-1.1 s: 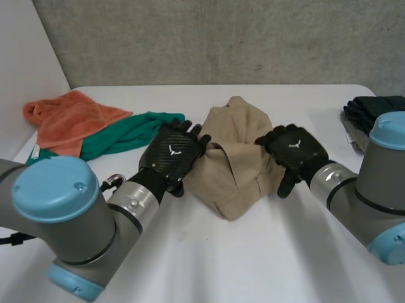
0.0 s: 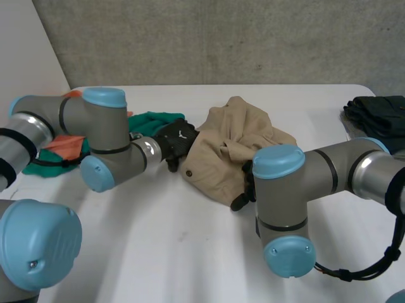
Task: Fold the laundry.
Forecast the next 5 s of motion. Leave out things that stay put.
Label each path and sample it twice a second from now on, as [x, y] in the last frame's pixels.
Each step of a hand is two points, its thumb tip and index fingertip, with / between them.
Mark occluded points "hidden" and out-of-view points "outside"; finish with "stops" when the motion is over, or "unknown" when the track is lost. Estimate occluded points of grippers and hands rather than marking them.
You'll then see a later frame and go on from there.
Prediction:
khaki shorts: [235, 151] [210, 115] [210, 139] [220, 179] [220, 181] [216, 166] [201, 139] [186, 113] [197, 131] [215, 161] [215, 167]
left robot hand: [173, 169]/[197, 135] [158, 93]/[175, 59] [171, 85]/[185, 38] [169, 148]/[185, 90] [141, 236]/[160, 179] [149, 273]/[170, 215] outside outside outside [184, 181]/[209, 117] [174, 200]/[192, 154]
right robot hand: [234, 207]/[246, 167] [274, 94]/[280, 64] [291, 71]/[301, 29] [301, 120]/[295, 70] [306, 168]/[276, 137] [290, 175]/[278, 163] outside outside outside [296, 177]/[278, 126] [295, 207]/[276, 155]

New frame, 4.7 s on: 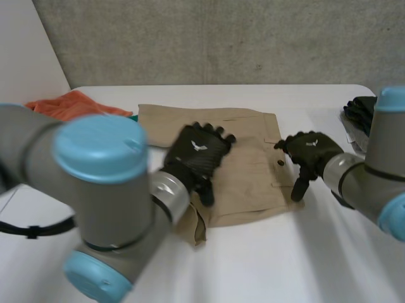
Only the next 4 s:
khaki shorts: [218, 167] [212, 166] [210, 166] [211, 164] [204, 142] [210, 85] [219, 79] [221, 153] [221, 224]
left robot hand: [208, 203]/[232, 139] [152, 199]/[166, 164] [125, 196]/[145, 146] [136, 200]/[151, 169] [118, 151]/[136, 117] outside outside [144, 200]/[158, 176] [132, 299]/[158, 275]
right robot hand: [296, 198]/[276, 146] [294, 213]/[275, 160] [292, 218]/[271, 174] [289, 203]/[276, 177] [301, 146]/[290, 129] outside outside [303, 179]/[289, 162] [334, 271]/[304, 252]

